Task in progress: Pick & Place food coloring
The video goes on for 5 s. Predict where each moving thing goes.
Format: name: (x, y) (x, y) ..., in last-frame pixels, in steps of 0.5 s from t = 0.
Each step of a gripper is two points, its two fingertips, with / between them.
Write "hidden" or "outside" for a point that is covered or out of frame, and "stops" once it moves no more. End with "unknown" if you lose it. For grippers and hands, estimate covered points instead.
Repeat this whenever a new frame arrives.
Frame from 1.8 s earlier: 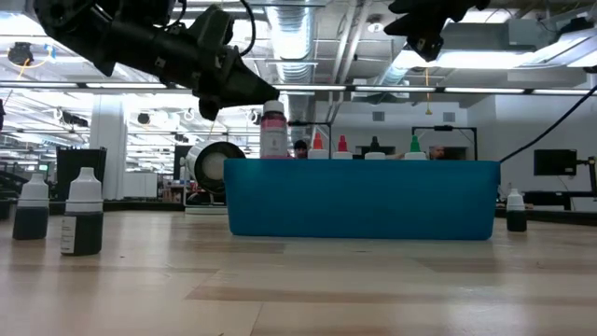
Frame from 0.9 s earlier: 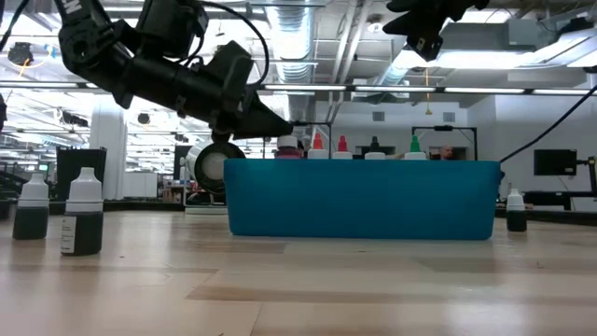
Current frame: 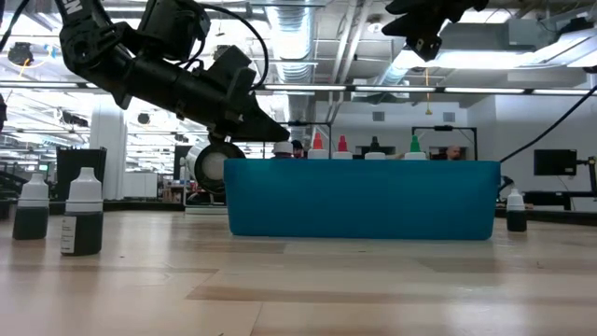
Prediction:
pink food coloring bottle: (283, 171) (286, 174) (290, 177) stops
robot's left gripper: (287, 135)/(288, 135) (295, 141)/(296, 140) (291, 149)/(295, 147) (292, 142)/(298, 138) (262, 90)/(266, 84) (201, 48)/(203, 36) (181, 64)/(183, 50) (172, 85)/(176, 72) (167, 96)/(172, 84) (162, 107)/(167, 97) (160, 112)/(165, 102)
robot's right gripper: (386, 14)/(382, 31) (385, 13)/(382, 29) (386, 13)/(382, 29) (386, 13)/(382, 30) (416, 52)/(412, 66) (457, 32)/(452, 45) (521, 74)/(515, 86) (546, 143)/(542, 152) (545, 161)/(541, 171) (527, 186)/(526, 193) (514, 210)/(515, 213)

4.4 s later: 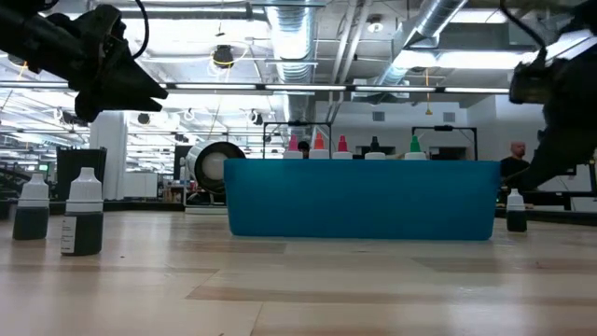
small dark bottle with white cap: (516, 211) (516, 211) (516, 211) (516, 211) (508, 204) (503, 191) (450, 115) (409, 93) (411, 162) hidden hidden
robot's left gripper: (163, 105)/(168, 95) (161, 110)/(166, 100) (159, 113)/(164, 104) (158, 114)/(163, 106) (157, 115)/(163, 107) (157, 115)/(163, 107) (156, 117)/(161, 109) (155, 121)/(159, 112) stops
robot's right gripper: (529, 178)/(528, 186) (513, 203)/(514, 207) (510, 228)/(511, 227) (511, 230)/(512, 229) (495, 213)/(494, 213) (487, 204)/(487, 205) (437, 102)/(437, 107) (393, 87)/(393, 93) (404, 172)/(405, 173) (409, 200)/(410, 199) (414, 205)/(415, 204)

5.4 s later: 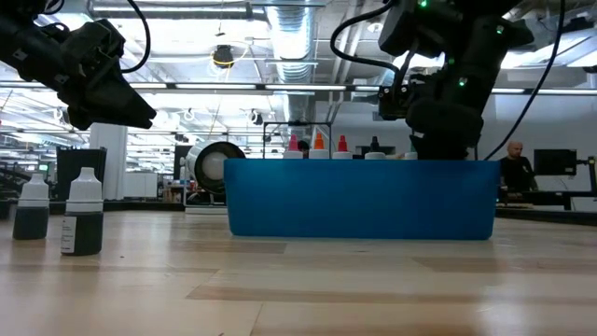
robot's left gripper: (153, 123)/(156, 115) (153, 123)/(156, 115) (153, 123)/(156, 115) (153, 123)/(156, 115) (153, 123)/(156, 114) (153, 124)/(155, 115) (154, 122)/(156, 113) (157, 117)/(160, 106) (164, 101)/(165, 86) (172, 46)/(171, 23) (97, 66)/(100, 50)
robot's right gripper: (414, 205)/(416, 204) (416, 206)/(417, 205) (416, 206)/(418, 205) (414, 200)/(416, 198) (403, 145)/(404, 147) (422, 76)/(423, 79) (469, 75)/(467, 81) (475, 39)/(467, 52) (479, 33)/(468, 45) (474, 57)/(464, 69) (474, 57)/(464, 69)

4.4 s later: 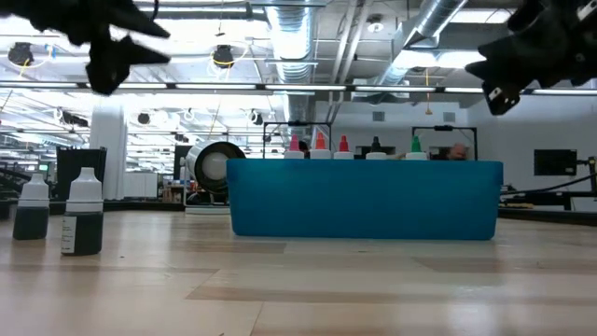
small dark bottle with white cap: (33, 208) (33, 208) (33, 208) (33, 208) (33, 208) (33, 208) (35, 209) (35, 209) (45, 188) (54, 168) (127, 122)
robot's left gripper: (172, 59)/(171, 38) (116, 63)/(118, 45) (44, 93)/(53, 81) (32, 147)/(42, 140) (39, 150)/(55, 139) (38, 158)/(55, 147) (23, 203)/(38, 199) (33, 202)/(47, 199) (34, 201)/(40, 200) (37, 186)/(41, 185) (131, 80)/(134, 77)

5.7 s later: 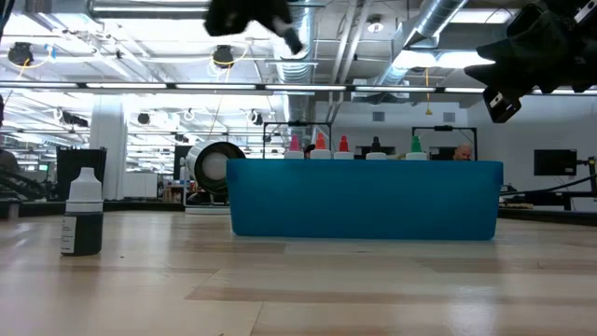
small dark bottle with white cap: (287, 35) (318, 80) (297, 139) hidden hidden hidden hidden hidden hidden hidden hidden
robot's left gripper: (284, 33)/(288, 27) (332, 68)/(336, 62) (288, 139)/(290, 138) (268, 175)/(270, 175) (268, 189)/(269, 190) (270, 190)/(271, 192) (268, 192)/(269, 192) (268, 192)/(269, 193) (264, 167)/(265, 168) (207, 85)/(205, 81) (138, 11)/outside

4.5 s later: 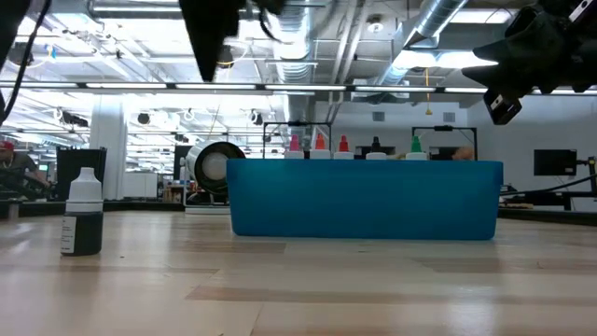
robot's left gripper: (207, 85)/(205, 81) (138, 11)/outside (21, 72)/(15, 63) outside outside outside outside outside outside outside outside
robot's right gripper: (471, 57)/(462, 71) (471, 57)/(462, 71) (472, 70)/(464, 83) (472, 70)/(464, 84) (476, 85)/(467, 96) stops

